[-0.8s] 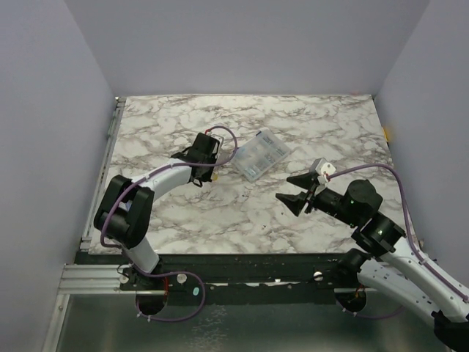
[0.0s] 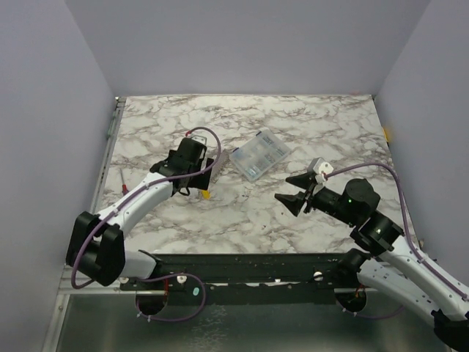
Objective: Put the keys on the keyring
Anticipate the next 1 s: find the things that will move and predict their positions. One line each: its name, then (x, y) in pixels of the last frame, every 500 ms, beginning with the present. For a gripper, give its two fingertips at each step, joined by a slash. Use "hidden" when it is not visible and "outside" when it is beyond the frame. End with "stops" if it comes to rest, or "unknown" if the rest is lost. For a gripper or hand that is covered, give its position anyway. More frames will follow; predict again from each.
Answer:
robot's left gripper: (179, 176)/(203, 182) (150, 163)/(179, 160) (123, 167)/(152, 157)
robot's right gripper: (275, 194)/(285, 179) (267, 188)/(285, 172) (261, 163)/(283, 157)

